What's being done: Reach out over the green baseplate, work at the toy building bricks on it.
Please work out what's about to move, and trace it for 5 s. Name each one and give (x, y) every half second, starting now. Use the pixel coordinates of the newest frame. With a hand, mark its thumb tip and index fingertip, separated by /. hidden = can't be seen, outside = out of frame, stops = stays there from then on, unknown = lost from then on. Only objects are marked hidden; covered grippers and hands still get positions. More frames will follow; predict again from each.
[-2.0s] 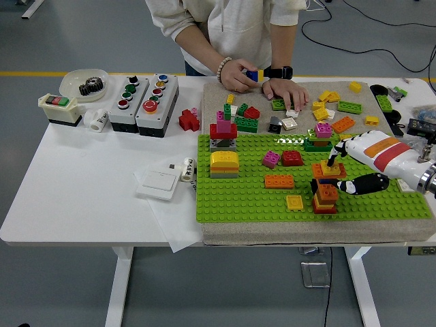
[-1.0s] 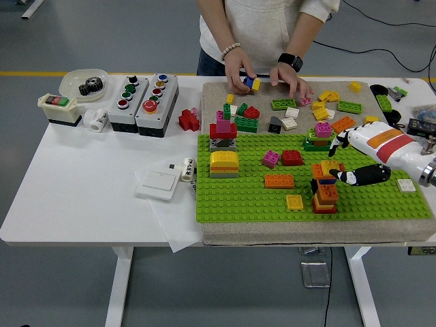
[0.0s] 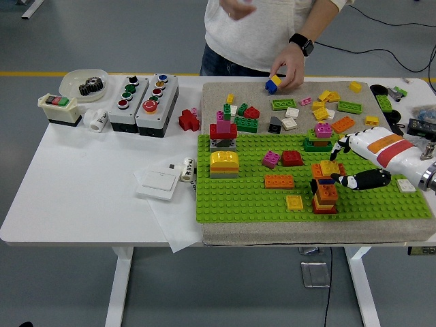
white and black robot hand: (331, 176)/(331, 160) (331, 175)/(331, 160) (327, 180)/(327, 164) (324, 183)/(326, 168) (324, 184)/(327, 168) (327, 187)/(326, 170) (326, 187)/(325, 170) stops
human hand with wristwatch on the right: (271, 76)/(280, 87) (285, 68)/(293, 76) (237, 46)/(245, 52) (145, 47)/(154, 54) (85, 63)/(95, 68) outside outside outside outside outside outside

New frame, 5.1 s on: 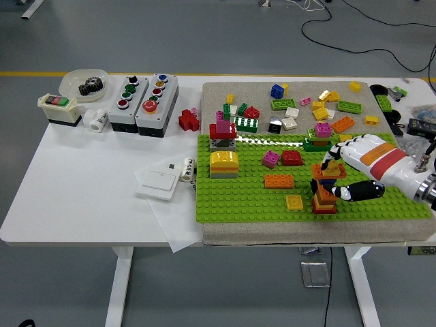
white and black robot hand: (323, 186)/(322, 170) (320, 182)/(326, 165) (327, 188)/(326, 170) (326, 190)/(325, 171) (324, 183)/(324, 164) (325, 157)/(325, 135) (339, 111)/(340, 86) (382, 63)/(364, 56) (407, 49)/(376, 54) (410, 55)/(378, 59) (422, 61)/(394, 68)

